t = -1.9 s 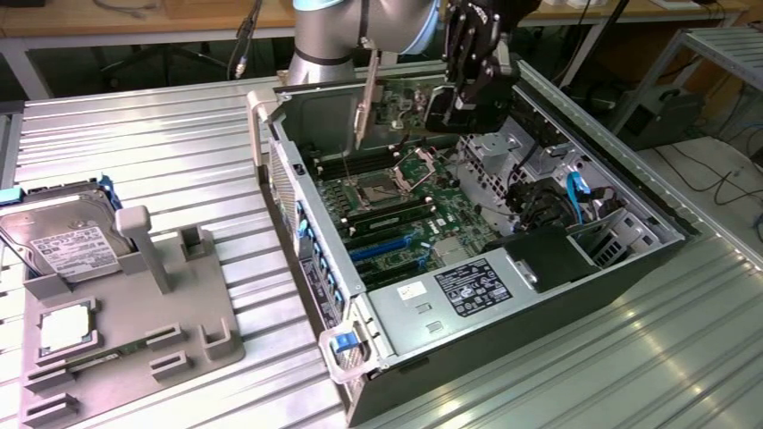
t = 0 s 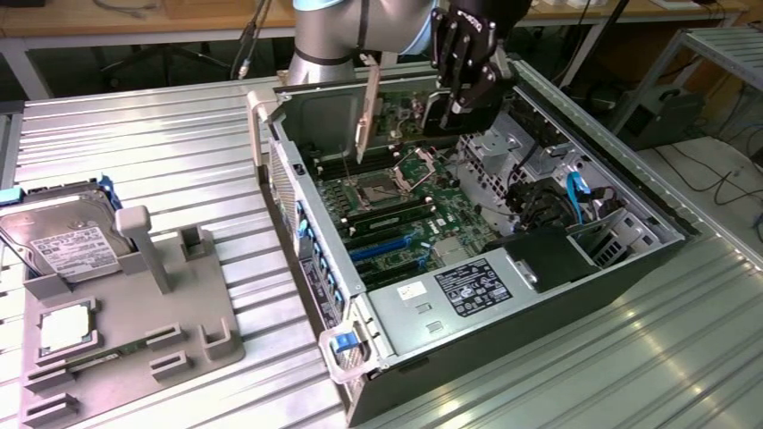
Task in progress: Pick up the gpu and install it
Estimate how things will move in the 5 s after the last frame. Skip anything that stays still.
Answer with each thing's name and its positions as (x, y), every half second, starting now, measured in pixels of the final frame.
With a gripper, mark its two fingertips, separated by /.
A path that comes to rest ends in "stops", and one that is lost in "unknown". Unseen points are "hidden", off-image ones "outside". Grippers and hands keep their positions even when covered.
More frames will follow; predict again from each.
graphics card: (432, 108) (431, 115) (430, 121) (429, 127) (428, 133) (433, 136) (434, 138) (436, 144) (436, 154) (433, 159) (430, 166)
gripper: (443, 113)/(450, 123) (441, 119)/(448, 130) (440, 127)/(447, 138) (438, 133)/(445, 143) (438, 136)/(445, 147) (442, 137)/(449, 148) (443, 140)/(450, 150) (446, 146)/(453, 157) (446, 153)/(453, 163) (443, 157)/(451, 168) (441, 162)/(449, 173)

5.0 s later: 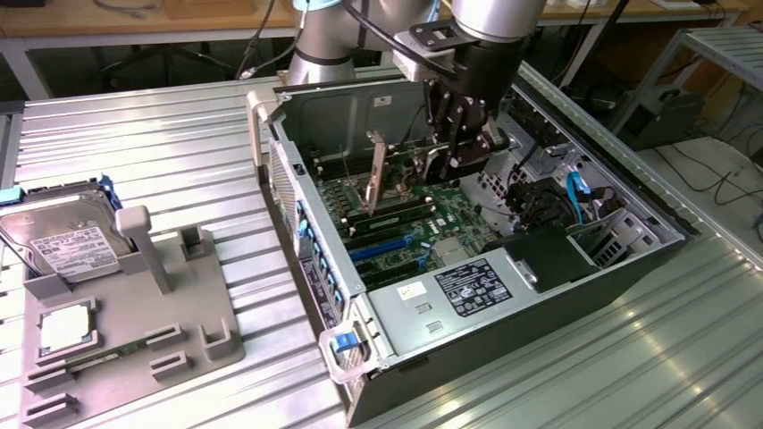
graphics card: (430, 166) (427, 169) (424, 173) (421, 177) (418, 180) (415, 184) (411, 187) (410, 188) (406, 191) (404, 194) (402, 197)
gripper: (441, 162)/(449, 173) (438, 167)/(445, 177) (436, 171)/(442, 182) (434, 176)/(440, 187) (432, 182)/(438, 192) (427, 185)/(433, 195) (423, 187)/(429, 197) (422, 189)/(428, 199) (418, 192)/(424, 202) (416, 194)/(422, 205) (415, 196)/(421, 207)

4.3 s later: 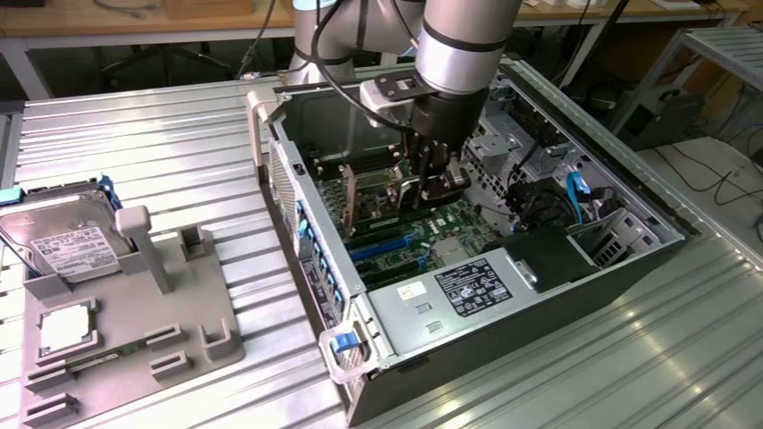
graphics card: (404, 193) (403, 196) (401, 198) (400, 201) (399, 203) (399, 205) (398, 206) (397, 207) (396, 209) (394, 210) (391, 213)
gripper: (416, 193)/(422, 204) (416, 195)/(422, 206) (411, 198)/(417, 208) (410, 201)/(416, 211) (411, 204)/(417, 214) (409, 206)/(415, 217) (409, 207)/(415, 218) (407, 209)/(413, 219) (406, 210)/(412, 221) (405, 212)/(411, 223) (402, 214)/(407, 225)

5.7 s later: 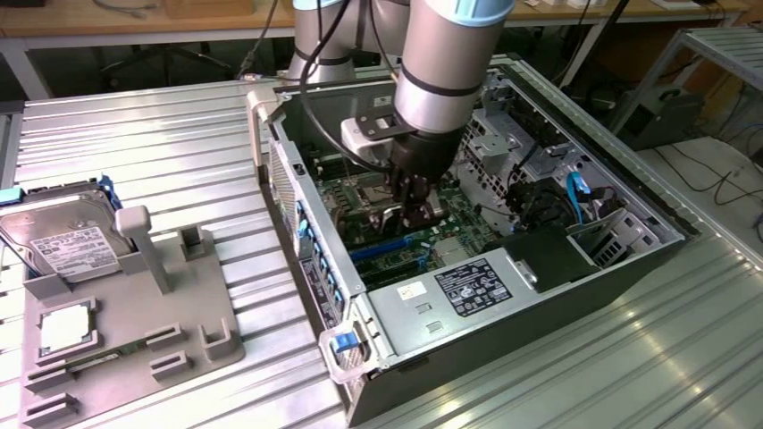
graphics card: (387, 216) (386, 218) (385, 220) (382, 223) (381, 225) (380, 226) stops

